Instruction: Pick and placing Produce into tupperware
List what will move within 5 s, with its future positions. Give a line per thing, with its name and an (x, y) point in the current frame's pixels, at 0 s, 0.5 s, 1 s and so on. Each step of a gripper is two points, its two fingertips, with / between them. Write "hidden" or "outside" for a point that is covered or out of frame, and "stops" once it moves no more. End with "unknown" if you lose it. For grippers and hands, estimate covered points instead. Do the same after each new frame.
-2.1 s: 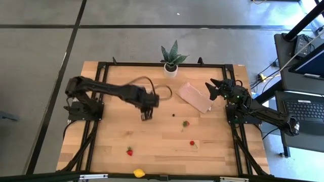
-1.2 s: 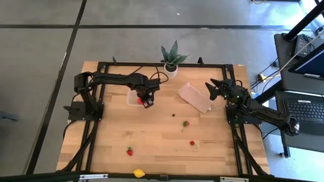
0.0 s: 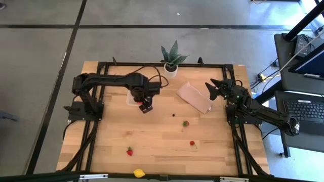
robot's left gripper: (139, 100)/(143, 108) (126, 119)/(135, 124) (126, 145)/(136, 145) (127, 151)/(137, 151) (126, 152)/(136, 152) (125, 152)/(135, 153) (125, 152)/(135, 153) (127, 152)/(133, 152) (130, 151)/(134, 151) (146, 120)/(150, 121) (146, 91)/(150, 93)

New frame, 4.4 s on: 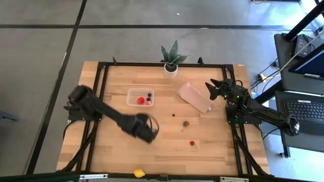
robot's left gripper: (144, 130)/(147, 131) (147, 92)/(150, 94) (147, 94)/(150, 96) (145, 95)/(150, 98) (144, 97)/(147, 101) (141, 110)/(145, 115) (149, 119)/(151, 130) (146, 139)/(145, 151) (138, 152)/(136, 165) (138, 163)/(137, 177) (136, 165)/(136, 178)

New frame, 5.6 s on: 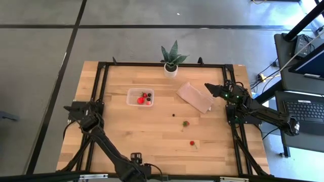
robot's left gripper: (140, 166)/(139, 179) (139, 166)/(138, 178) (139, 165)/(139, 177) (138, 165)/(139, 177) (139, 167)/(139, 175) (138, 155)/(139, 162) (150, 108)/(153, 115) (144, 76)/(149, 81) (143, 91)/(147, 95) (134, 95)/(138, 99) (133, 94)/(138, 98)

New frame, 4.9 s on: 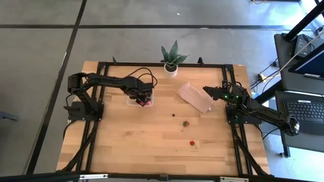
robot's left gripper: (133, 95)/(139, 99) (137, 88)/(142, 94) (142, 74)/(147, 80) (134, 80)/(139, 86) (132, 88)/(136, 94) (133, 90)/(135, 97) stops
robot's right gripper: (203, 88)/(205, 87) (203, 88)/(205, 86) (208, 85)/(211, 79) (189, 95)/(193, 89) (172, 107)/(178, 100) (171, 117)/(176, 111) (170, 120)/(176, 113) (170, 117)/(176, 111) (170, 118)/(176, 112) (170, 119)/(176, 113) (172, 117)/(175, 114)

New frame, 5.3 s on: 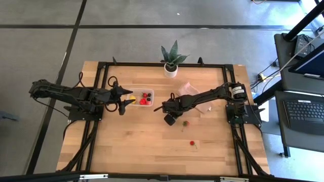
robot's left gripper: (133, 92)/(135, 99) (134, 94)/(135, 101) (123, 85)/(124, 93) (117, 82)/(116, 90) (117, 82)/(117, 91) (117, 82)/(117, 91) (117, 83)/(117, 91) (117, 83)/(117, 91) (118, 84)/(118, 92) stops
robot's right gripper: (173, 116)/(174, 115) (162, 113)/(163, 112) (145, 86)/(146, 85) (136, 91)/(136, 90) (138, 97)/(139, 96) (137, 99)/(138, 97) (137, 99)/(138, 98) (138, 100)/(141, 95) (161, 102)/(161, 93) (179, 120)/(178, 111) (186, 128)/(189, 117)

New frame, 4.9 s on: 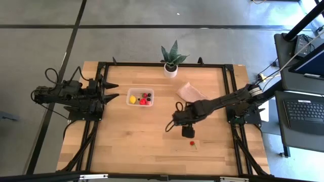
red berry with green leaves: hidden hidden hidden hidden hidden hidden (152, 82) (145, 81) hidden hidden hidden
robot's right gripper: (185, 129)/(186, 117) (186, 130)/(189, 119) (185, 128)/(188, 118) (185, 126)/(188, 120) (185, 125)/(187, 121) (163, 116)/(164, 111) (150, 82)/(152, 77) (144, 88)/(146, 84) (144, 97)/(145, 94) (143, 97)/(144, 93) (137, 96)/(139, 93)

